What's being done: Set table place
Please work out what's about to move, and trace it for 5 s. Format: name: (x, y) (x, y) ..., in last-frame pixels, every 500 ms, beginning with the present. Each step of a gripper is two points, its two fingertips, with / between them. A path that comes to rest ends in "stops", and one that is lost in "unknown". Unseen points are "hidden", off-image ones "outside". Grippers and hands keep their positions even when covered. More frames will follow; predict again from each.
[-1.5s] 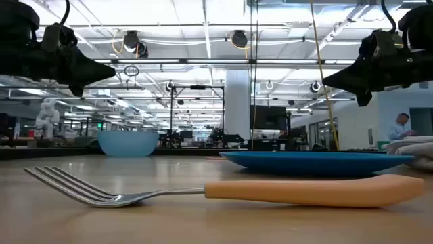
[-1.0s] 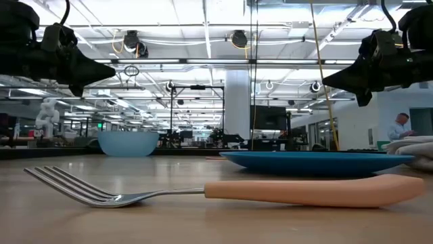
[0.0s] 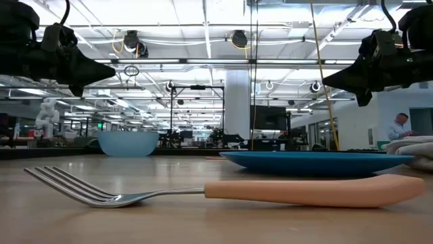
robot's left gripper: (116, 74)/(115, 72) (116, 74)/(115, 72) (116, 74)/(115, 72) (116, 74)/(115, 72) (116, 74)/(115, 72) (116, 74)/(115, 72) (116, 74)/(115, 72) (116, 74)/(115, 72) (116, 74)/(115, 72) (116, 71)/(115, 69) (114, 45)/(114, 43)
robot's right gripper: (324, 87)/(324, 87) (324, 87)/(324, 87) (324, 87)/(324, 87) (324, 87)/(324, 87) (324, 87)/(324, 87) (324, 87)/(324, 87) (324, 87)/(324, 87) (324, 87)/(324, 87) (324, 87)/(324, 87) (323, 77)/(323, 77) (322, 74)/(322, 74)

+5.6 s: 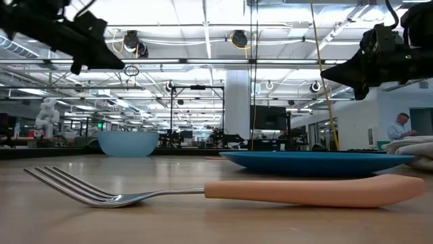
light blue bowl: (129, 144) (129, 144) (129, 144) (129, 144) (129, 144) (129, 144) (129, 144) (129, 143) (138, 134) (175, 104) (195, 90)
robot's left gripper: (125, 69)/(126, 68) (144, 92)/(147, 91) (135, 116)/(140, 116) (127, 127)/(131, 130) (129, 128)/(132, 129) (126, 135)/(127, 137) (123, 146)/(123, 149) (124, 148)/(124, 148) (134, 140)/(134, 140) (182, 100)/(182, 100) (216, 71)/(216, 71)

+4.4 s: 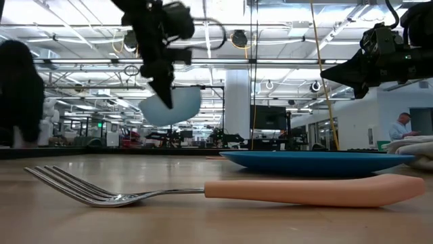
light blue bowl: (170, 106) (191, 93) (211, 79) (200, 63) (166, 67) (174, 67) (197, 67) (241, 71) (277, 70) (291, 92) (294, 105)
robot's left gripper: (172, 108)/(172, 109) (213, 74)/(213, 74) (223, 73)/(223, 73) (202, 65)/(202, 65) (168, 55)/(168, 55) (172, 59)/(172, 58) (200, 52)/(200, 52) (248, 58)/(248, 58) (287, 64)/(287, 64) (291, 95)/(291, 95) (277, 113)/(277, 113)

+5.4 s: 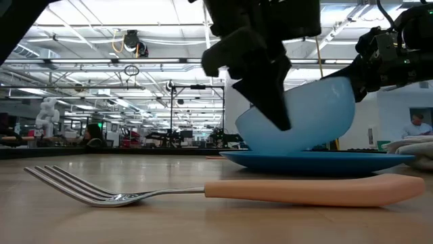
light blue bowl: (297, 116) (301, 121) (305, 125) (312, 132) (318, 135) stops
robot's left gripper: (284, 126)/(284, 126) (272, 137)/(271, 138) (267, 139)/(266, 139) (282, 133)/(274, 137) (283, 91)/(276, 94) (257, 36)/(257, 36) outside (196, 11)/(196, 11) (141, 21)/(141, 21) (132, 49)/(132, 49) (128, 60)/(128, 60)

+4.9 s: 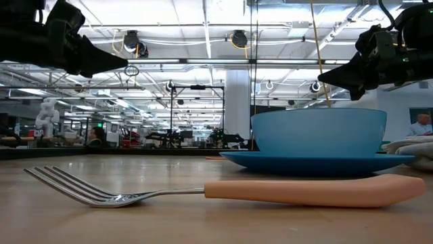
robot's right gripper: (319, 84)/(319, 84) (319, 84)/(319, 84) (319, 84)/(319, 84) (319, 84)/(319, 84) (319, 83)/(319, 83) (319, 79)/(319, 79) (320, 54)/(318, 58) (295, 25)/(288, 38) outside/(266, 17) (270, 20)/(265, 43) (253, 66)/(250, 87)

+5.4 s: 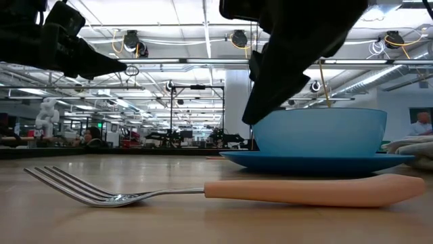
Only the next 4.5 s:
fork with peach handle: (225, 190) (225, 190) (225, 190) (225, 190) (211, 194) (184, 140) (153, 61) (159, 75) (173, 109) (164, 87)
robot's right gripper: (250, 103)/(244, 121) (268, 95)/(255, 115) (289, 171)/(270, 175) (304, 217)/(280, 206) (295, 226)/(283, 219) (241, 162)/(240, 163) (167, 54)/(171, 61) (168, 71)/(173, 77) (179, 103)/(184, 107) (170, 86)/(175, 90)

